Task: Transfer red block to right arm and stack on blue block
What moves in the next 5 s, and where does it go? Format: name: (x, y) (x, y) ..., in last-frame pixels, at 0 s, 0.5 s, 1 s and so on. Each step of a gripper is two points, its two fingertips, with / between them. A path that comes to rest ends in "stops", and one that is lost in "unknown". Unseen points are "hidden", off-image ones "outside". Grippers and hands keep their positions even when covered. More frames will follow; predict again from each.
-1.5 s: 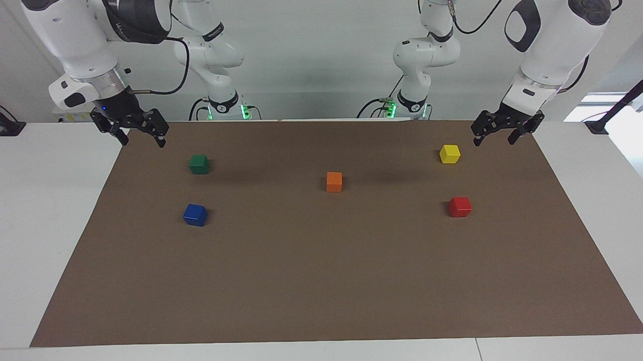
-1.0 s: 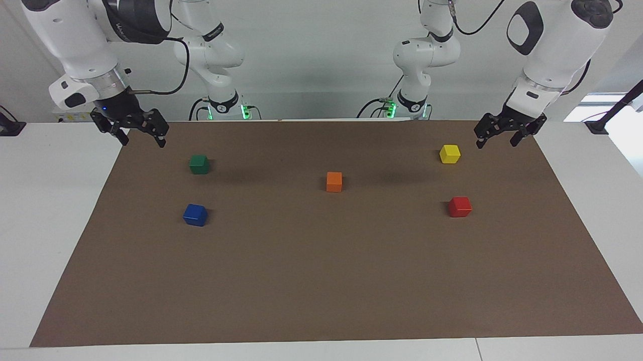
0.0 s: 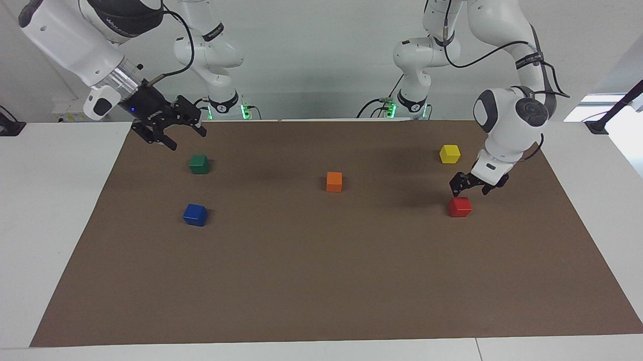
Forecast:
red block: (460, 207) (460, 207) (460, 207) (460, 205) (448, 182) (412, 149) (367, 131) (340, 126) (333, 123) (332, 112) (332, 117)
robot's left gripper: (456, 196)/(484, 194) (450, 204)/(476, 202) (445, 209)/(471, 208) (449, 210)/(463, 207) (447, 186)/(458, 178) (398, 152)/(402, 138) (356, 136)/(353, 118) (341, 141)/(336, 123) (329, 136)/(324, 119) (331, 125)/(324, 111) (333, 130)/(324, 116)
robot's right gripper: (177, 147)/(205, 134) (227, 153)/(238, 127) (263, 158)/(257, 131) (297, 149)/(280, 128) (316, 136)/(297, 119) (327, 133)/(308, 117) (332, 134)/(313, 119) (334, 135)/(315, 120) stops

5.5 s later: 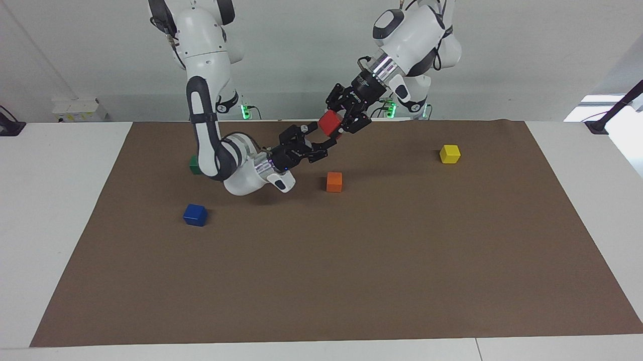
red block: (330, 123) (326, 132) (322, 135) (321, 135) (323, 137) (326, 142) (330, 148) (304, 160) (241, 180) (185, 188) (171, 198)
robot's left gripper: (331, 136)/(321, 122) (329, 145)/(319, 132) (323, 149)/(313, 136) (321, 148)/(312, 135) (322, 147)/(313, 134) (326, 144)/(311, 122) (375, 139)/(359, 115) (428, 156)/(413, 136) (474, 170)/(467, 152) (490, 177)/(507, 162) (483, 166)/(511, 157)
robot's right gripper: (336, 139)/(318, 124) (336, 141)/(319, 126) (336, 141)/(319, 126) (338, 138)/(325, 127) (339, 137)/(329, 128) (342, 140)/(333, 131) (343, 150)/(335, 141) (315, 167)/(316, 161) (247, 187)/(256, 185) (183, 195)/(200, 195) (165, 203)/(184, 205)

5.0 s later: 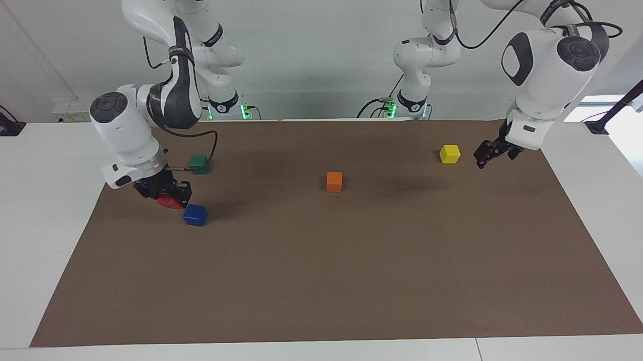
red block: (170, 199) (175, 209) (179, 209) (181, 209) (183, 209) (190, 210) stops
robot's left gripper: (482, 165)/(511, 156) (475, 154)/(504, 146) (468, 159)/(496, 153) (466, 163)/(494, 157) (469, 162)/(498, 156) (472, 152)/(503, 148) stops
robot's right gripper: (165, 204)/(184, 206) (170, 214)/(187, 218) (174, 212)/(190, 217) (177, 212)/(193, 216) (178, 213)/(194, 217) (185, 213)/(201, 218) stops

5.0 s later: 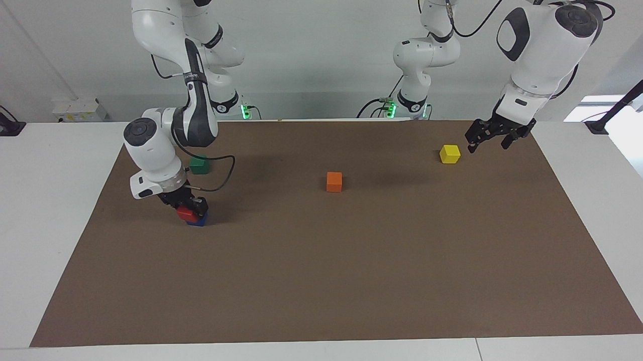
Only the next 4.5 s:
robot's right gripper: (181, 212)/(200, 218) (180, 210)/(206, 217) (188, 209)/(214, 215) (186, 204)/(213, 209) (171, 192)/(200, 195) (154, 167)/(186, 169) (147, 126)/(181, 126) (130, 130)/(166, 131) (123, 137)/(159, 138) (121, 137)/(158, 138)

